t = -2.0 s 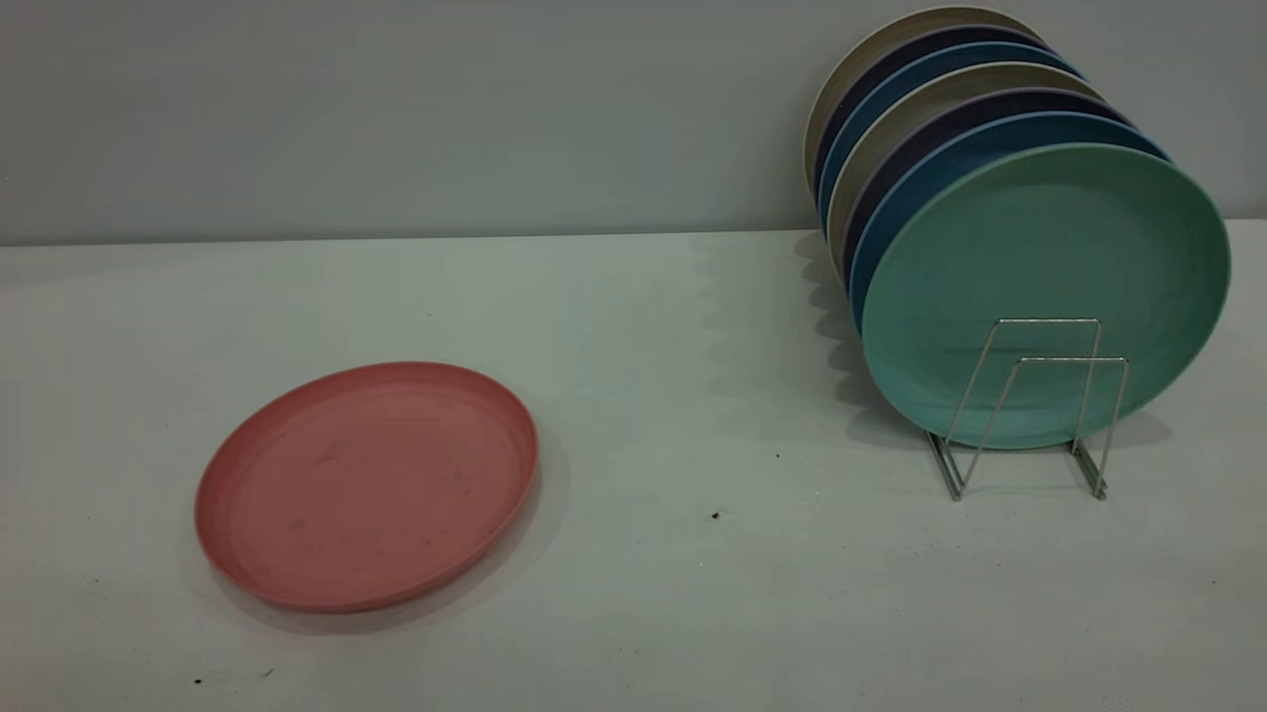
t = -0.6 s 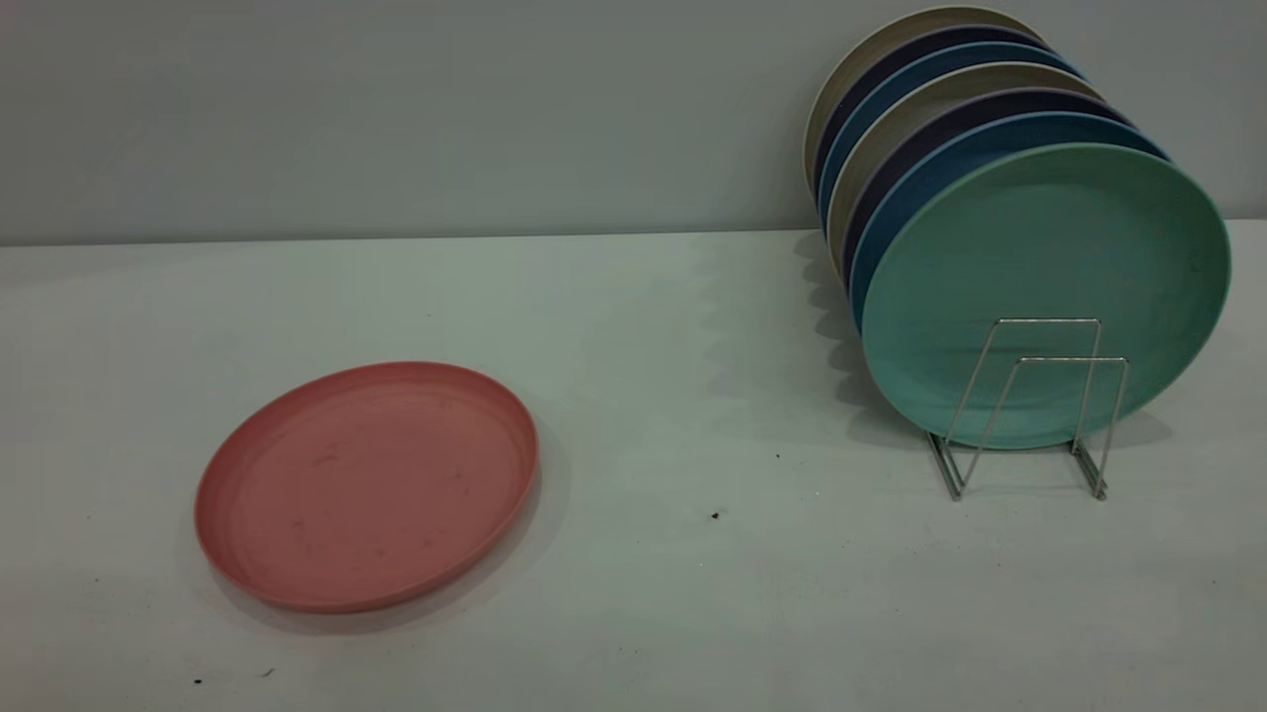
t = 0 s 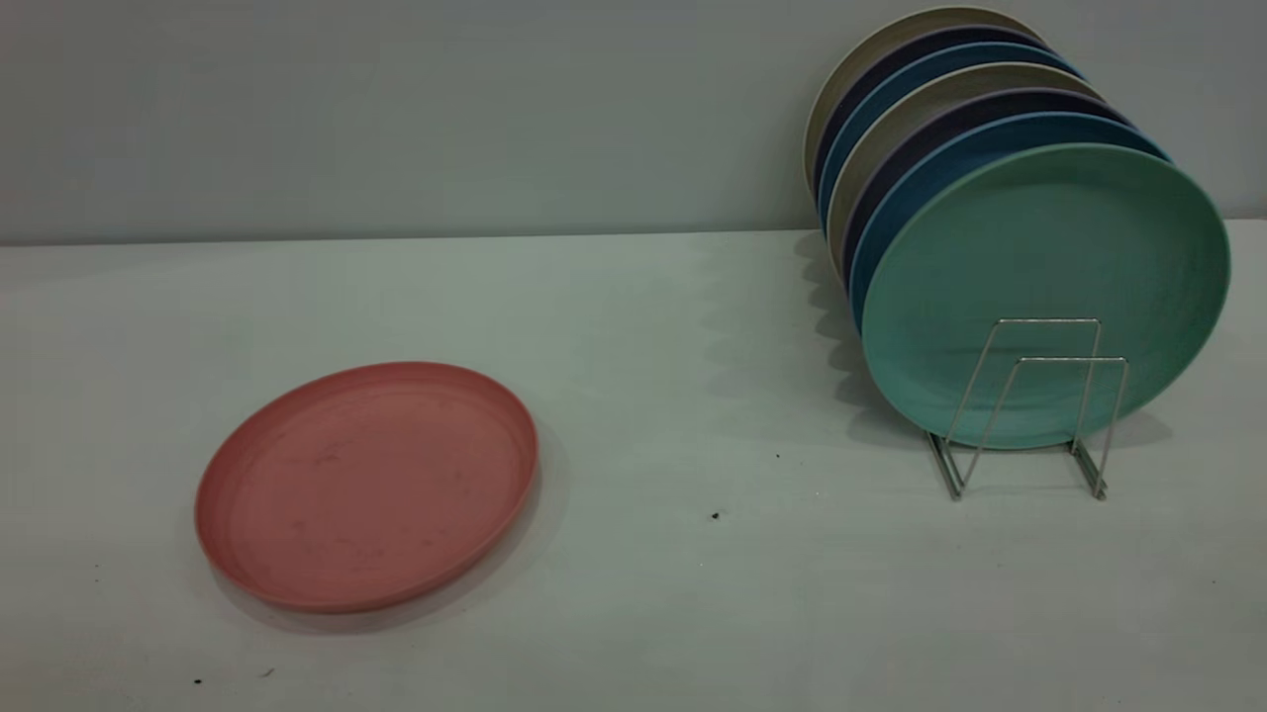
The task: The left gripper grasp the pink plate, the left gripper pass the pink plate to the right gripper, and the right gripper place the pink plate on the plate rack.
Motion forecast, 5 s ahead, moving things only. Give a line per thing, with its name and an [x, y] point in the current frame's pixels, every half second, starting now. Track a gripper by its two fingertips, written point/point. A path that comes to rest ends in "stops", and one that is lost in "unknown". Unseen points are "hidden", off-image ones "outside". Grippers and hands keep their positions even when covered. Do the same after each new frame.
pink plate: [366, 487] [366, 487] [366, 487] [366, 487] [367, 486] [374, 481] [381, 476] [392, 469] [391, 433] [481, 402] [571, 371]
robot's left gripper: outside outside [56, 416]/[145, 392] [98, 465]/[161, 417] [159, 535]/[214, 482] [193, 553]/[241, 498] [220, 526]/[256, 480] [231, 515]/[245, 496] [236, 508]/[238, 507] [242, 461]/[243, 459] [355, 399]/[356, 398]
robot's right gripper: outside outside outside outside outside outside outside outside outside [1244, 162]/outside [1029, 265]/[1079, 290]

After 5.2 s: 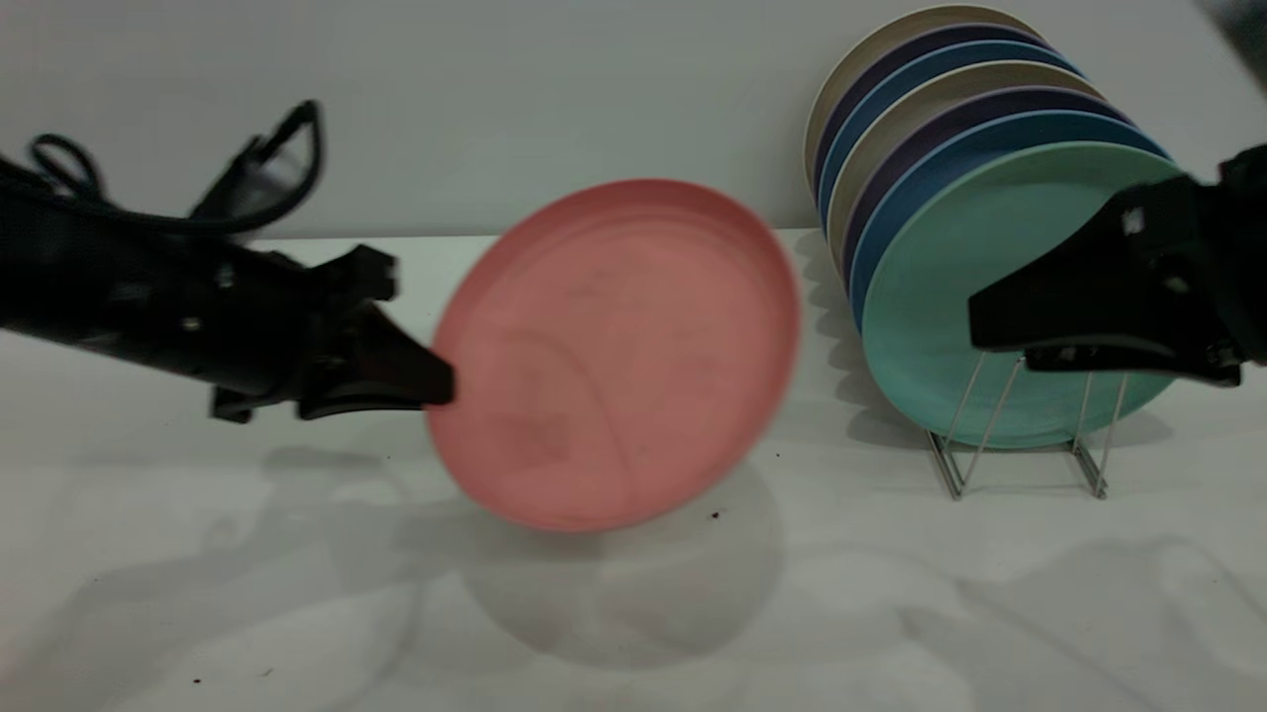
pink plate: [614, 356] [716, 358] [818, 361] [873, 362] [896, 399] [920, 458] [1072, 323] [1092, 165] [1089, 155] [1088, 163] [1085, 182]
robot's left gripper: [440, 387]/[442, 386] [578, 383]/[580, 382] [636, 383]/[638, 383] [655, 378]/[657, 377] [618, 360]/[654, 333] [443, 452]/[505, 417] [272, 525]/[330, 505] stops
robot's right gripper: [980, 321]/[1026, 343] [956, 332]/[998, 355] [963, 340]/[1007, 361] [976, 346]/[999, 358] [991, 355]/[1001, 359] [1005, 389]/[1013, 389] [1188, 252]/[1194, 239] [1198, 25]/[1201, 7] [1182, 12]/outside [1150, 39]/[1149, 25] [1135, 82]/[1134, 69]

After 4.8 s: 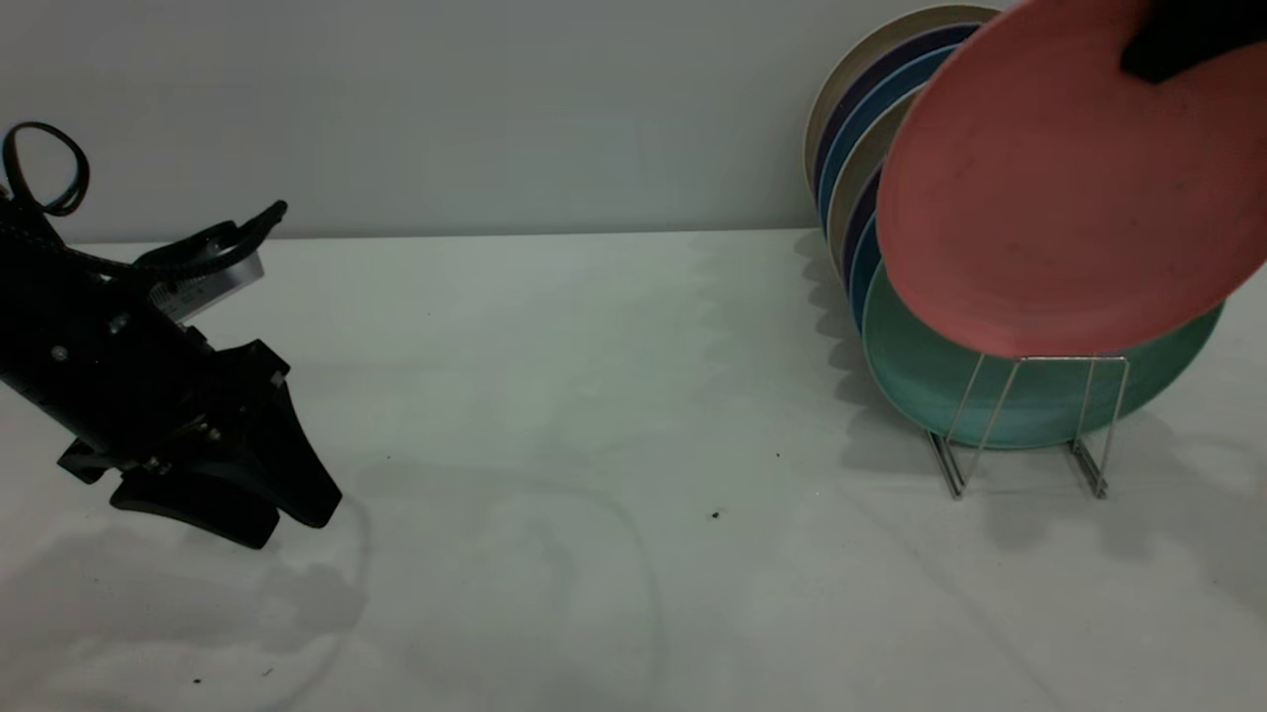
pink plate: [1087, 168] [1085, 209] [1083, 263] [1073, 315] [1069, 330] stops
robot's left gripper: [271, 525]/[329, 505] [271, 525]/[328, 504] [271, 525]/[328, 504] [270, 523]/[328, 503] [134, 355]/[203, 348] outside outside outside outside outside outside
robot's right gripper: [1142, 62]/[1141, 49] [1124, 119]/[1124, 106] [1134, 141]/[1131, 118] [1133, 165]/[1132, 134] [1181, 123]/[1218, 125] outside outside outside outside outside outside

